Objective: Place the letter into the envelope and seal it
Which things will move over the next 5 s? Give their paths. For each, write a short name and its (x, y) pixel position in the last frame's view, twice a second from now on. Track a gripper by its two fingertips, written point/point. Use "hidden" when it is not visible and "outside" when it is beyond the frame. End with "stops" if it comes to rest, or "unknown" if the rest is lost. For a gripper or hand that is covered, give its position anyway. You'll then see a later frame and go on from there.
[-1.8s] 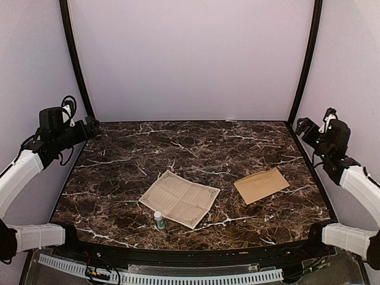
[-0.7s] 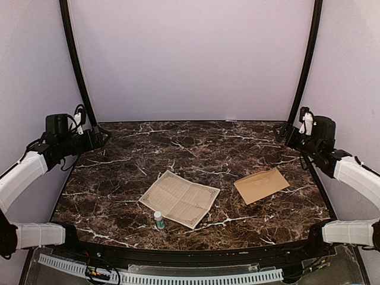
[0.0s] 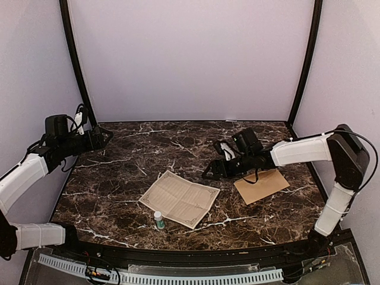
cream letter sheet: (180, 199) (180, 199) (175, 204) (183, 182) (192, 147) (190, 103) (176, 94) (170, 95) (172, 105) (174, 110) (176, 124)
robot's left gripper: (97, 139)/(112, 134) (95, 137)/(111, 133) (95, 137)/(111, 133) (95, 138)/(111, 133) (94, 124)/(109, 119) (108, 112)/(115, 107) (141, 115)/(140, 111) (149, 115)/(146, 113) (148, 110)/(146, 110) (147, 110)/(147, 110) (149, 121)/(149, 121)
robot's right gripper: (202, 177)/(218, 176) (188, 189)/(200, 188) (189, 193)/(194, 194) (191, 192)/(191, 192) (205, 130)/(206, 130) (211, 98)/(211, 98) (199, 97)/(199, 97) (200, 92)/(200, 92) (197, 94)/(197, 94) (205, 95)/(204, 96) (220, 88)/(226, 89)

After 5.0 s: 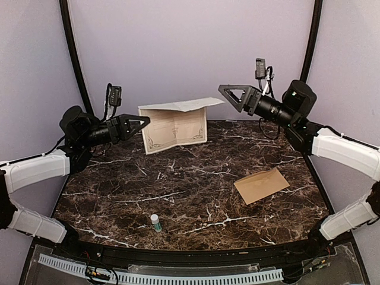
cream letter sheet: (176, 123) (179, 135) (182, 148) (188, 159) (189, 165) (188, 165) (188, 163) (190, 160) stops
robot's left gripper: (149, 120)/(149, 120) (151, 132)/(151, 132) (154, 139)/(154, 139) (161, 145)/(161, 145) (164, 147)/(164, 148) (164, 148)/(164, 148) (167, 143)/(164, 148) (149, 131)/(149, 140) (160, 131)/(157, 137) (169, 140)/(168, 143) (171, 141)/(171, 141)
robot's right gripper: (219, 88)/(225, 89) (216, 90)/(224, 87) (188, 118)/(192, 112) (184, 138)/(183, 134) (186, 146)/(185, 144) (186, 146)/(185, 146) (186, 145)/(186, 145) (192, 141)/(192, 141) (191, 140)/(191, 140) stops

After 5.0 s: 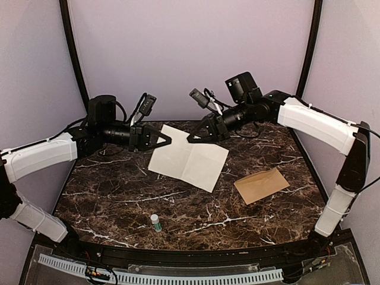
cream letter sheet: (188, 159) (186, 158) (184, 158) (182, 153) (178, 143) (177, 136) (181, 137) (184, 138) (187, 142) (191, 144) (186, 149)
robot's left gripper: (171, 141)/(171, 141) (169, 139)/(169, 139) (166, 141)/(166, 141) (166, 139)/(166, 139) (161, 129)/(163, 133) (161, 128)/(166, 136) (170, 132)/(171, 138) (176, 137)/(177, 143) (158, 115)/(161, 122) (167, 124)/(169, 128) (182, 131)/(181, 133)
robot's right gripper: (189, 140)/(188, 139) (191, 150)/(191, 145) (198, 152)/(198, 149) (198, 149)/(198, 148) (191, 136)/(191, 136) (188, 127)/(188, 127) (185, 124)/(185, 124) (186, 125)/(186, 125) (196, 130)/(196, 130) (200, 131)/(200, 131) (193, 135)/(193, 135)

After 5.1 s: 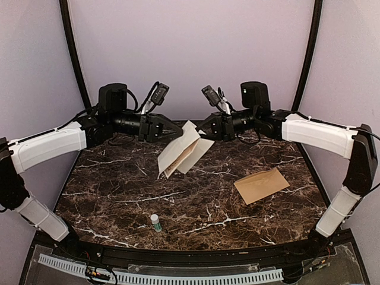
cream letter sheet: (185, 150) (188, 154) (186, 154) (187, 154) (187, 154) (185, 158) (184, 160) (184, 161) (185, 162) (185, 161) (187, 157)
robot's left gripper: (183, 131)/(182, 133) (185, 133)/(184, 134) (185, 134)/(184, 135) (185, 135)/(185, 135) (185, 135)/(185, 135) (183, 139)/(183, 139) (183, 141)/(183, 141) (184, 142)/(184, 142) (183, 143)/(183, 143) (183, 143)/(183, 147) (181, 149)/(181, 150)
robot's right gripper: (192, 135)/(192, 135) (191, 135)/(191, 135) (191, 137)/(191, 137) (191, 138)/(191, 137) (193, 138)/(192, 136) (211, 127)/(209, 122) (185, 142)/(185, 139) (184, 140)/(184, 139) (184, 138)/(184, 138) (184, 137)/(184, 137) (188, 135)/(188, 135)

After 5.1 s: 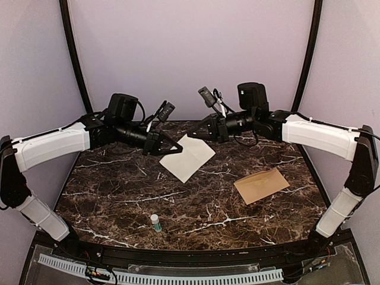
cream letter sheet: (188, 157) (191, 157) (191, 158) (195, 153) (195, 155) (195, 156) (195, 156) (191, 158) (187, 160) (185, 159) (170, 144)
robot's left gripper: (181, 149)/(181, 150) (178, 150)/(180, 153) (177, 152)/(177, 153) (176, 158)/(176, 159) (175, 158)/(176, 161) (171, 158)/(172, 159) (170, 156)/(173, 164) (176, 137)/(178, 144) (183, 148)/(184, 151) (184, 149)/(184, 149) (163, 131)/(164, 131)
robot's right gripper: (188, 135)/(188, 134) (192, 133)/(192, 133) (192, 135)/(192, 134) (194, 130)/(194, 130) (195, 131)/(195, 131) (195, 131)/(195, 131) (195, 132)/(195, 132) (190, 139)/(190, 139) (187, 138)/(187, 138) (187, 139)/(186, 139) (203, 131)/(212, 128)

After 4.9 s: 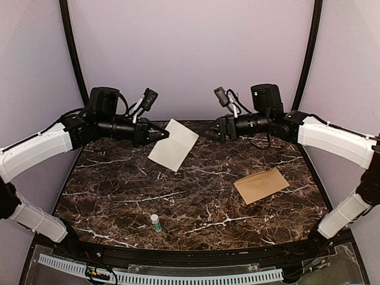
cream letter sheet: (173, 145) (148, 135) stops
robot's left gripper: (167, 134)/(167, 134) (142, 126)/(142, 126) stops
robot's right gripper: (199, 133)/(207, 129) (243, 146)/(260, 157) (267, 168)/(279, 184) (255, 165)/(265, 179) (252, 165)/(257, 172) (252, 166)/(252, 166) (253, 164)/(260, 170) (256, 160)/(264, 166) (258, 164)/(265, 169) (258, 167)/(262, 170) (258, 169)/(258, 170)

